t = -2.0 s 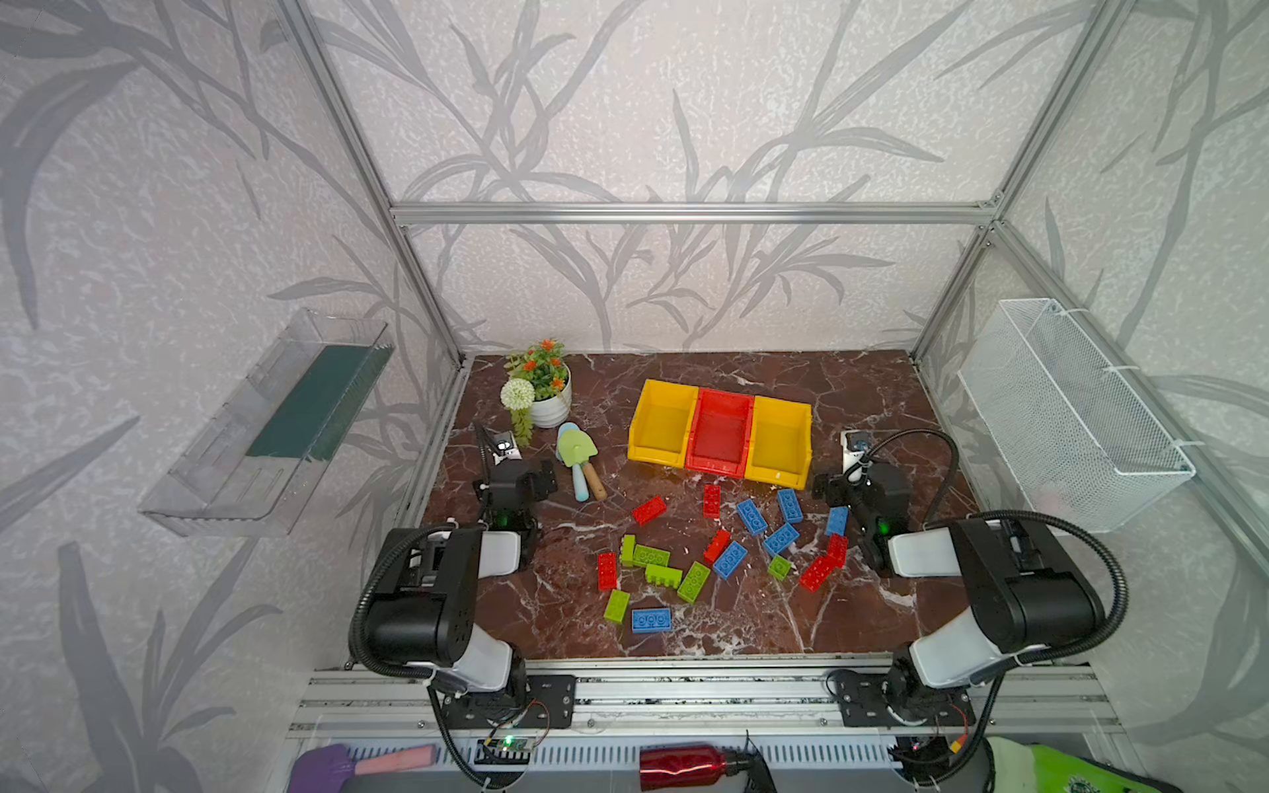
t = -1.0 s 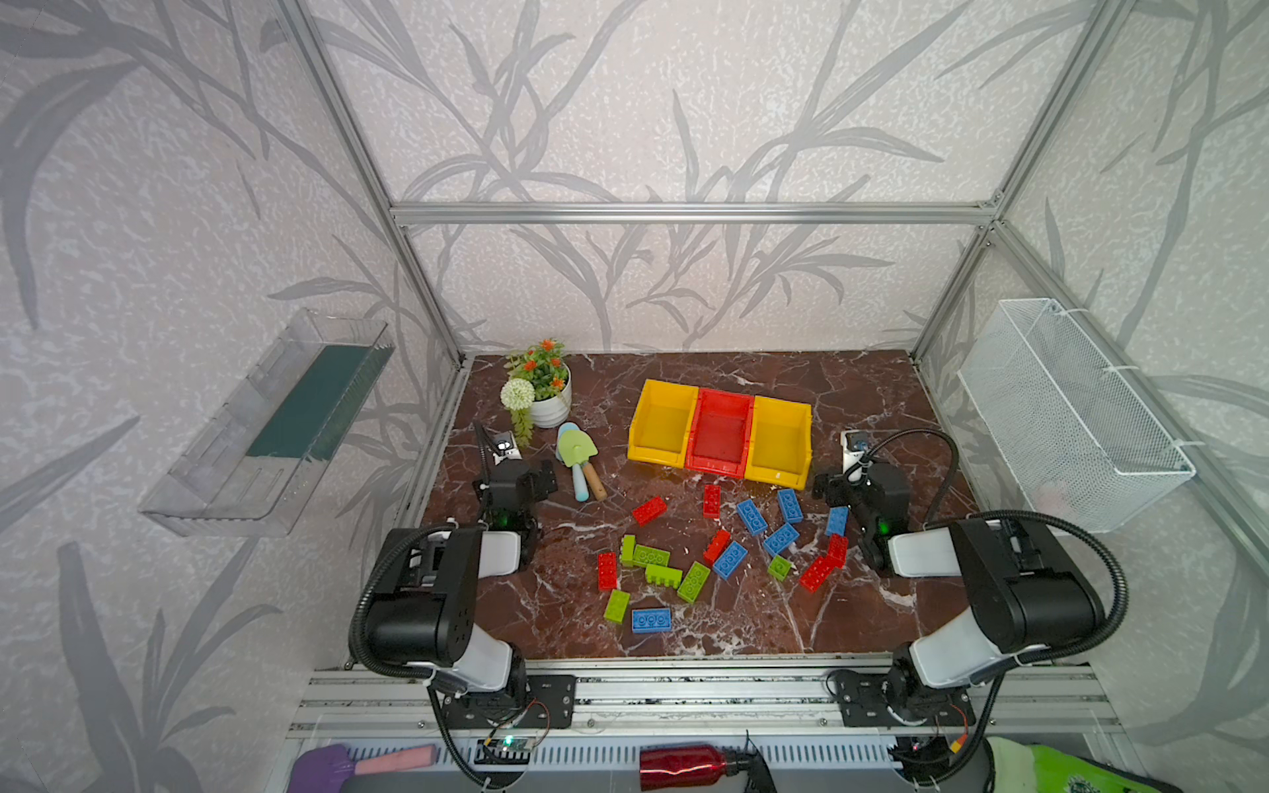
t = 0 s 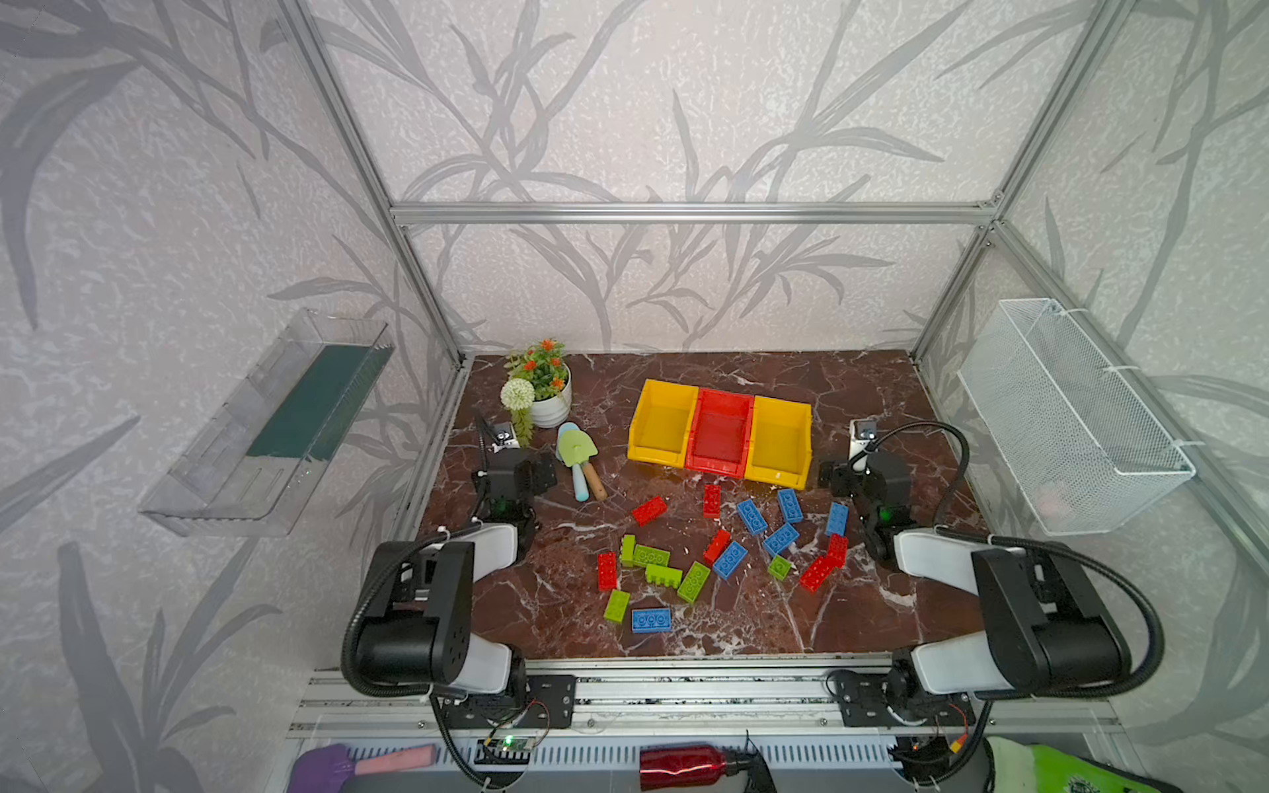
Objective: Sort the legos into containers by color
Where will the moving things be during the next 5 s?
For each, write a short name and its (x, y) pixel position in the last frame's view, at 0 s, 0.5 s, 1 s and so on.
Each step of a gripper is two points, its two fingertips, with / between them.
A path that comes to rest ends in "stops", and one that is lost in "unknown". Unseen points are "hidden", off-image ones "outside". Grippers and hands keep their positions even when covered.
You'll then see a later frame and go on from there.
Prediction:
blue lego brick: (789, 506) (789, 506) (789, 506) (789, 506) (789, 506) (789, 506) (789, 500) (778, 467) (732, 427) stops
robot's left gripper: (491, 464)/(539, 454) (547, 443)/(598, 443) (599, 473)/(647, 486) (608, 489)/(655, 503) (617, 472)/(664, 487) (618, 471)/(665, 486) (615, 474)/(662, 489) (613, 474)/(661, 489) (614, 476)/(661, 492) (618, 482)/(665, 497) (646, 512)/(692, 536)
robot's right gripper: (824, 451)/(872, 449) (830, 445)/(879, 452) (787, 502)/(819, 501) (774, 505)/(802, 504) (776, 476)/(803, 478) (772, 499)/(796, 501) (780, 504)/(793, 505) (772, 458)/(786, 460) (716, 417)/(729, 417) (708, 414)/(733, 414) (748, 491)/(775, 489)

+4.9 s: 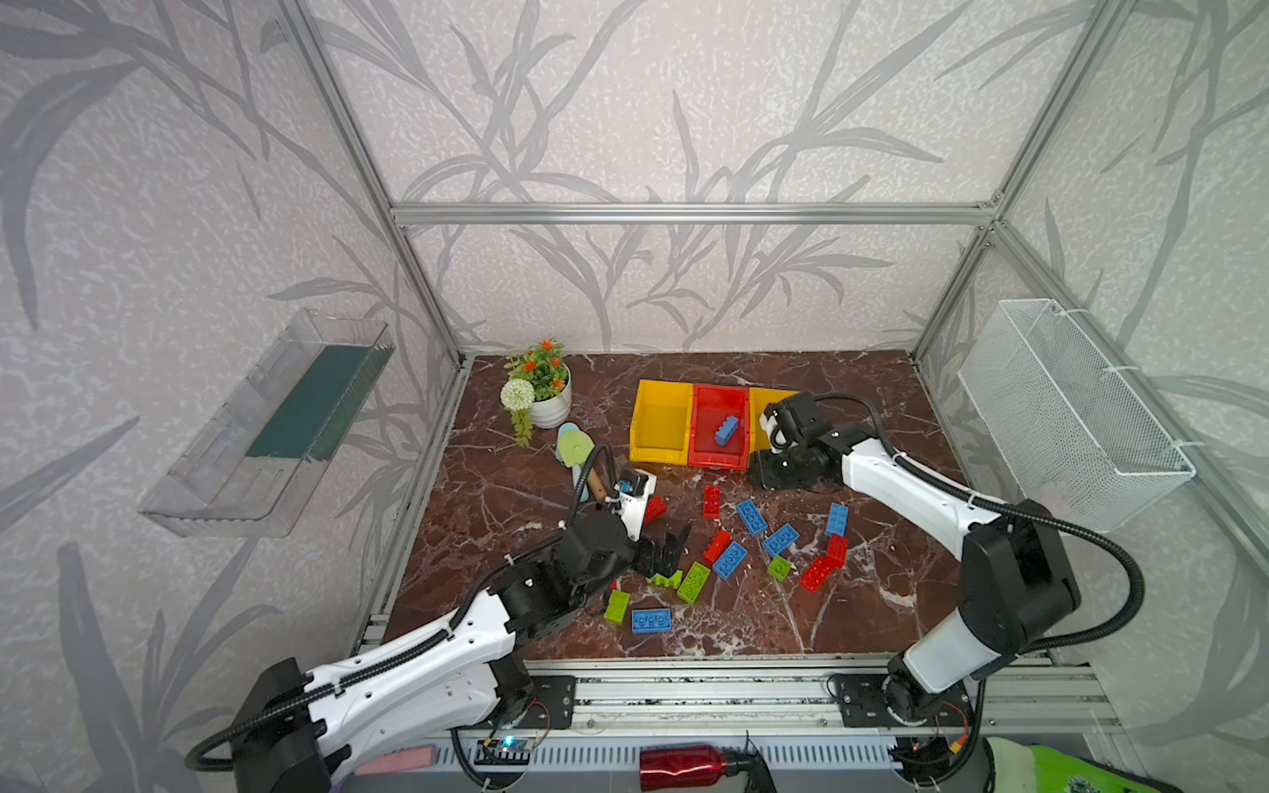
blue lego brick: (752, 517) (752, 517) hidden hidden (708, 422) stops
blue lego brick: (781, 539) (781, 539) (781, 539) (781, 539) (781, 539) (781, 539) (781, 539) (778, 539) (768, 542) (755, 515) (732, 454)
robot's left gripper: (644, 504)/(690, 526) (639, 531)/(684, 558) (628, 532)/(673, 558) (621, 528)/(670, 550) (622, 518)/(672, 538) (632, 521)/(680, 544) (646, 535)/(691, 559) (636, 535)/(681, 558) (628, 538)/(673, 561) (625, 538)/(671, 559) (630, 528)/(678, 549)
robot's right gripper: (746, 478)/(772, 476) (737, 515)/(762, 512) (746, 516)/(758, 514) (717, 430)/(729, 428) (702, 420)/(725, 417) (742, 458)/(774, 456) (775, 533)/(811, 539) (762, 532)/(795, 543) (749, 525)/(768, 528) (751, 522)/(766, 523) (719, 426)/(733, 426)

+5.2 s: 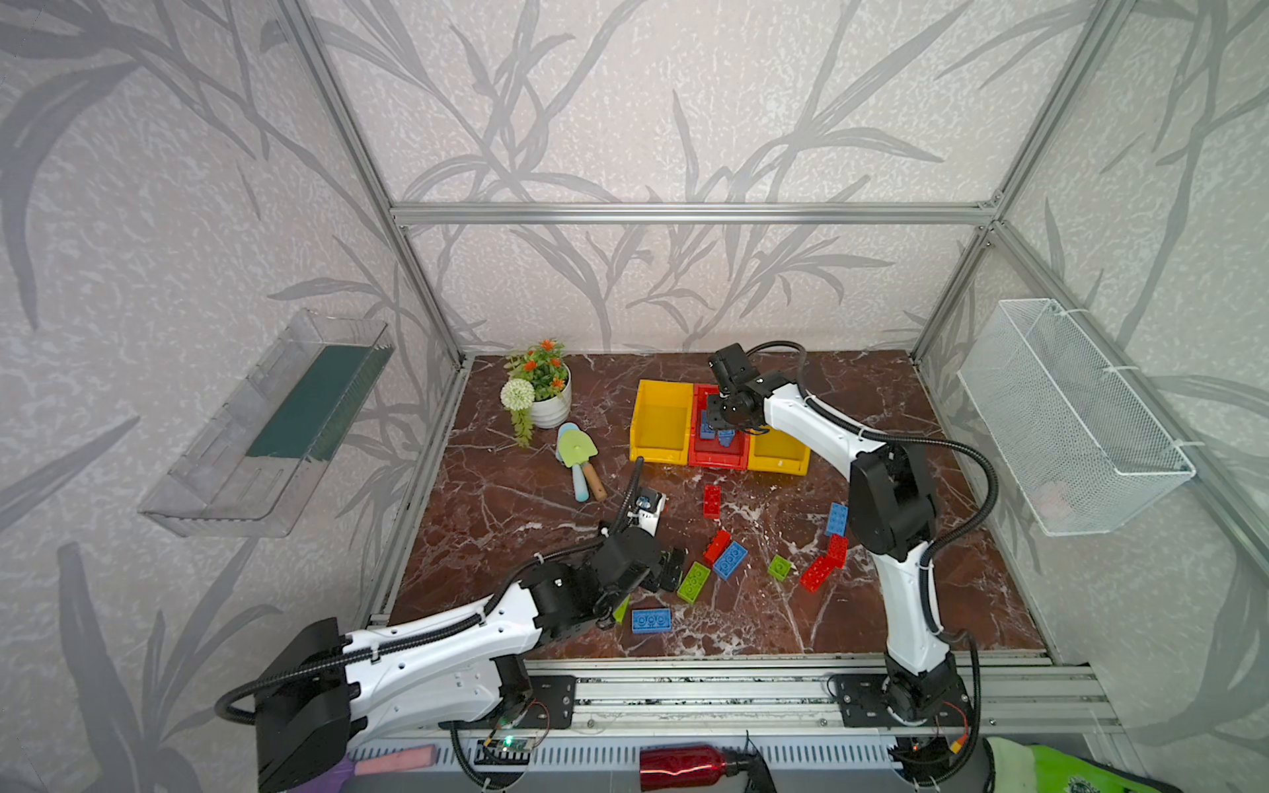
robot's left gripper: (636, 523)/(684, 544) (651, 521)/(697, 544) (684, 561)/(726, 591) (621, 595)/(668, 606) (614, 620)/(663, 624) (624, 625)/(671, 628) (631, 627)/(679, 631) (635, 623)/(675, 624) (637, 621)/(671, 622) (641, 539)/(674, 538) (690, 418)/(720, 418)
robot's right gripper: (712, 416)/(729, 415) (710, 425)/(752, 423) (767, 492)/(814, 490) (775, 502)/(823, 500) (775, 503)/(823, 501) (777, 507)/(825, 505) (782, 506)/(831, 504) (791, 509)/(840, 508) (793, 511)/(841, 510) (798, 509)/(846, 508) (802, 507)/(851, 510)

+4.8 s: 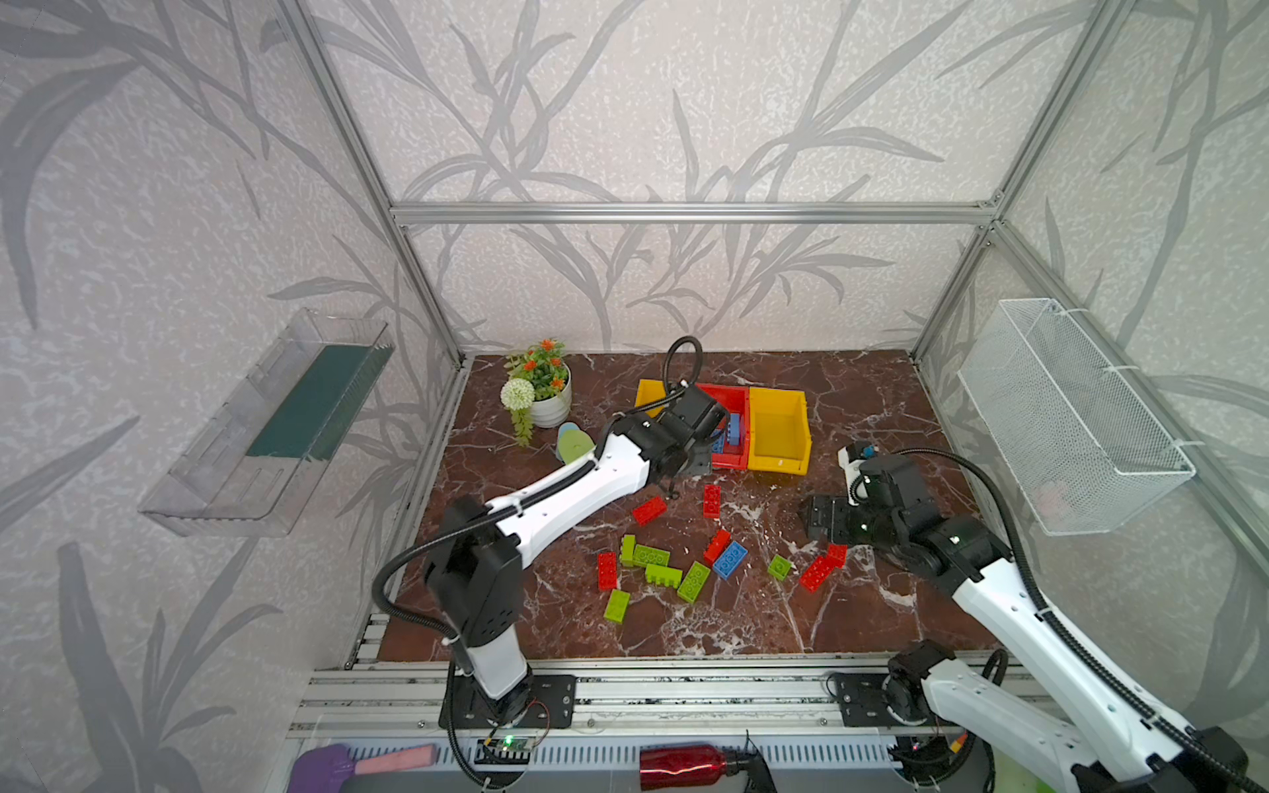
blue lego brick: (730, 559) (730, 559) (730, 559) (730, 559) (730, 559) hidden hidden hidden hidden hidden (718, 422)
robot's left gripper: (669, 456)/(701, 455) (704, 395)/(732, 395) (707, 401)/(743, 400) (679, 416)/(723, 415) (595, 518)/(642, 514) (571, 545)/(618, 538) (572, 545)/(619, 538) (572, 546)/(619, 538) (577, 543)/(624, 535) (606, 519)/(654, 512) (610, 512)/(657, 506)
robot's right gripper: (799, 509)/(848, 510) (813, 501)/(861, 509) (817, 499)/(864, 508) (793, 512)/(838, 514) (746, 563)/(788, 546) (719, 570)/(755, 544) (718, 579)/(748, 553) (716, 567)/(739, 548) (727, 545)/(753, 529) (723, 435)/(750, 428) (701, 400)/(727, 393)

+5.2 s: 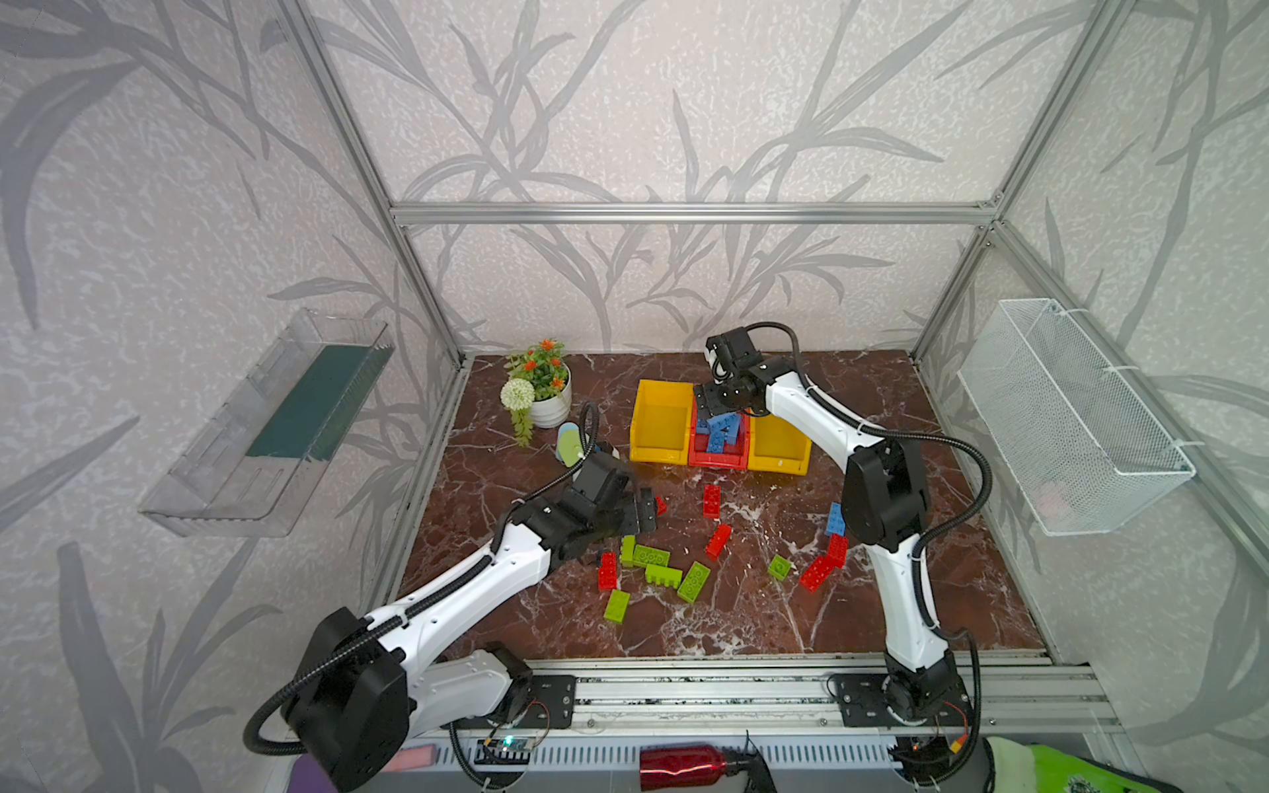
blue lego brick: (837, 519) (837, 519) (837, 519) (837, 519) (832, 518) (808, 482) (756, 421) (728, 414) stops
robot's left gripper: (609, 512)/(657, 506) (619, 514)/(665, 511) (657, 536)/(703, 547) (667, 540)/(714, 553) (665, 537)/(712, 550) (643, 531)/(692, 543) (624, 524)/(675, 532) (616, 516)/(666, 520) (627, 517)/(676, 522) (654, 535)/(701, 548) (664, 544)/(711, 559)
robot's right gripper: (698, 403)/(731, 394) (734, 421)/(773, 415) (819, 499)/(859, 505) (823, 504)/(855, 512) (823, 513)/(838, 517) (802, 469)/(816, 472) (738, 401)/(751, 403) (707, 396)/(734, 396) (741, 428)/(773, 427) (813, 515)/(851, 518) (822, 537)/(857, 545)

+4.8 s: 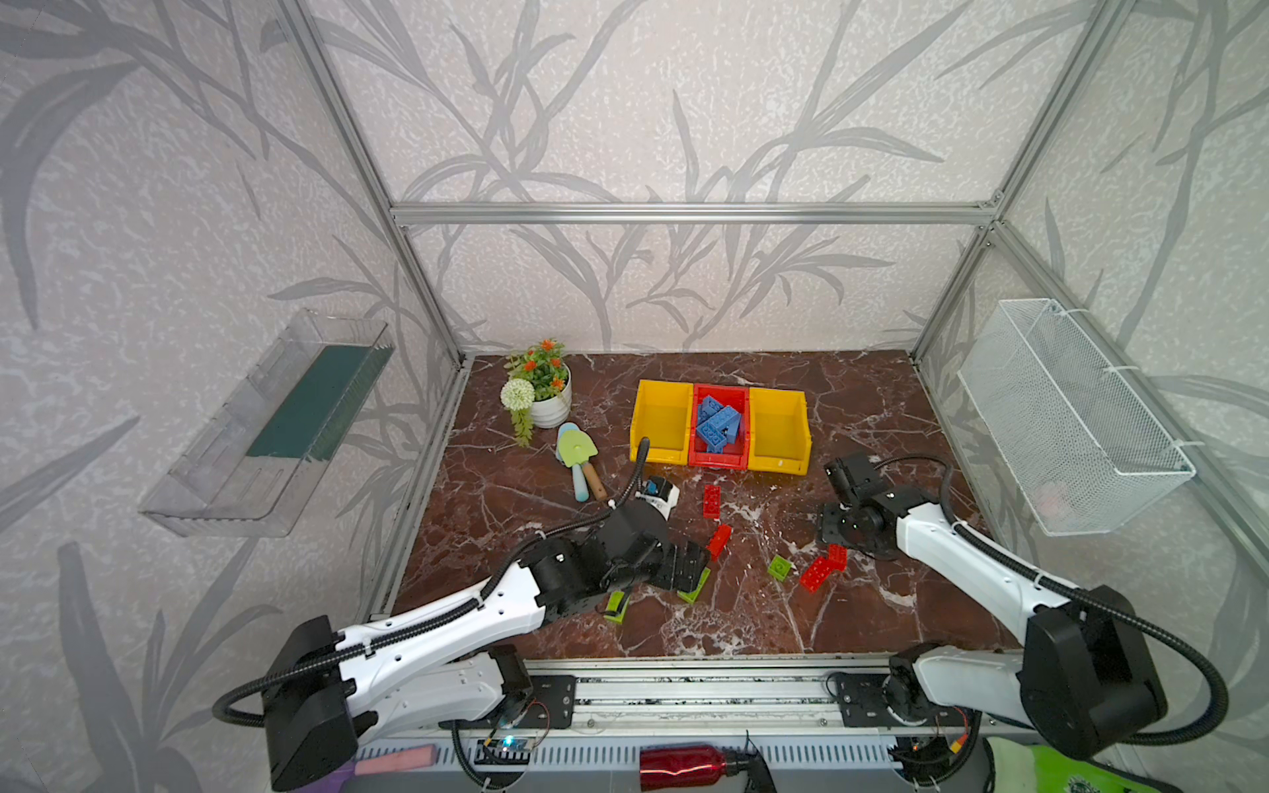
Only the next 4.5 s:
red lego brick: (837, 553) (837, 555) (830, 542) hidden hidden (767, 426) stops
robot's left gripper: (663, 543)/(710, 557) (665, 545)/(712, 559) (662, 542)/(709, 556) (659, 529)/(708, 543) (656, 508)/(705, 516) (649, 508)/(698, 515) (639, 542)/(686, 551) stops
robot's right gripper: (823, 529)/(859, 535) (820, 549)/(848, 556) (821, 545)/(837, 548) (797, 460)/(812, 462) (762, 416)/(778, 417) (773, 430)/(802, 432) (805, 530)/(842, 537) (807, 560)/(844, 571) (802, 571)/(830, 579) (805, 565)/(820, 569)

